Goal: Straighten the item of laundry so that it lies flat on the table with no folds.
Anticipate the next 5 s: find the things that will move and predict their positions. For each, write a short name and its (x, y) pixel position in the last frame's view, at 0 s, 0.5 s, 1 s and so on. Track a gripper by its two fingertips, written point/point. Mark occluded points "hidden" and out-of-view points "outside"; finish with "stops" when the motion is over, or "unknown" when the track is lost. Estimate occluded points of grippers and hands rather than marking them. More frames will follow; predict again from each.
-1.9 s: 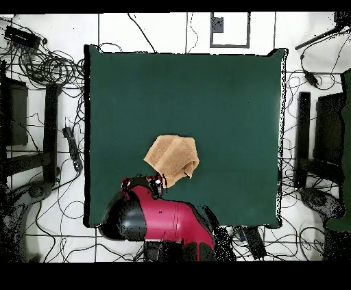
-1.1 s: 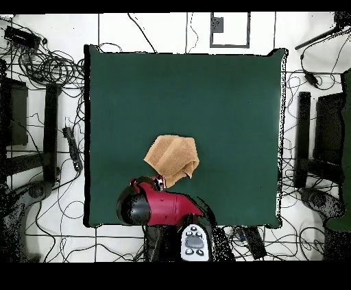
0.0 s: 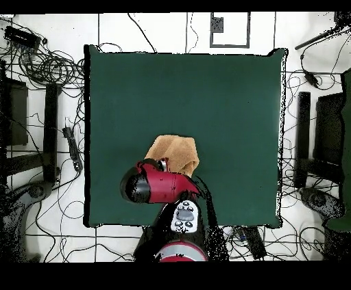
gripper: (154, 158)/(164, 157) (159, 146)/(169, 145) (162, 147)/(172, 146) (150, 148)/(160, 146) (143, 147)/(153, 145) (159, 152)/(169, 151) (156, 151)/(166, 150) (155, 153)/(165, 153) (155, 152)/(165, 151) (159, 153)/(168, 153) (155, 157)/(165, 157)

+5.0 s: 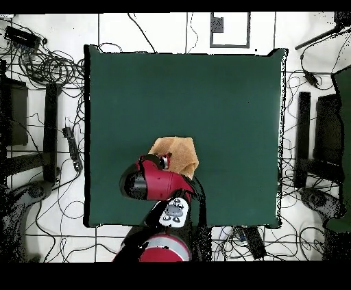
gripper: (156, 155)/(166, 155) (151, 164)/(162, 165) (150, 168)/(161, 168) (141, 178)/(151, 177) (144, 182)/(154, 182) (152, 183)/(162, 183) (152, 182)/(162, 182) (153, 175)/(164, 176) (155, 168)/(165, 169) (153, 161)/(164, 163) (154, 150)/(165, 151)

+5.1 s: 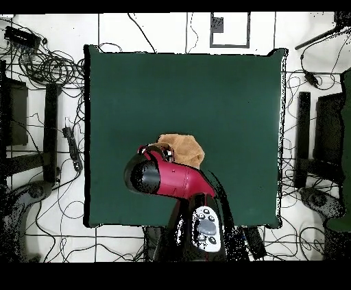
gripper: (154, 147)/(166, 148) (164, 131)/(176, 132) (187, 114)/(199, 115) (210, 106)/(222, 107) (199, 110)/(211, 110) (179, 124)/(191, 123) (172, 141)/(184, 140) (166, 156)/(177, 155) (163, 169)/(174, 168) (161, 173)/(172, 172) (160, 177)/(170, 176)

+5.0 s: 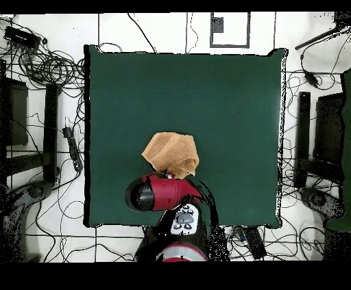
orange towel: (172, 155) (172, 155) (172, 155) (175, 151) (178, 142) (177, 135) stops
gripper: (160, 177)/(170, 176) (160, 185)/(170, 183) (164, 174)/(174, 173) (170, 159)/(181, 159) (172, 145)/(183, 146) (169, 133)/(180, 134) (164, 115)/(176, 116) (188, 90)/(200, 93) (185, 90)/(196, 93) (154, 117)/(165, 120) (154, 122)/(166, 126)

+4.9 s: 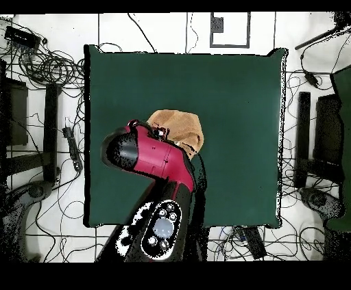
orange towel: (177, 134) (177, 134) (177, 134) (177, 134) (177, 134) (177, 134) (177, 134) (176, 134) (176, 136) (175, 138) (175, 143)
gripper: (151, 123)/(162, 128) (165, 116)/(175, 122) (173, 120)/(182, 128) (169, 126)/(178, 133) (164, 131)/(173, 138) (167, 132)/(175, 139) (169, 133)/(176, 141) (171, 137)/(176, 142) (172, 139)/(172, 139) (170, 143)/(170, 143) (162, 156)/(162, 156)

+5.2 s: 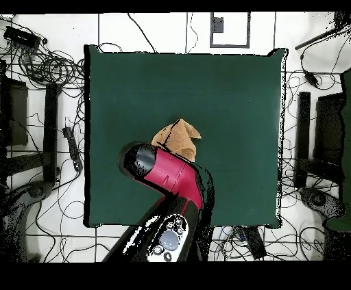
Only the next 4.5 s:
orange towel: (175, 145) (177, 151) (179, 156) (181, 163) (193, 168) (207, 170) (211, 157) (210, 138) (208, 130) (208, 128)
gripper: (162, 158)/(162, 158) (166, 169)/(166, 169) (172, 177)/(172, 177) (186, 187)/(186, 187) (203, 192)/(203, 192) (214, 195)/(214, 195) (220, 174)/(220, 174) (217, 151)/(217, 151) (218, 134)/(218, 134) (209, 136)/(219, 141)

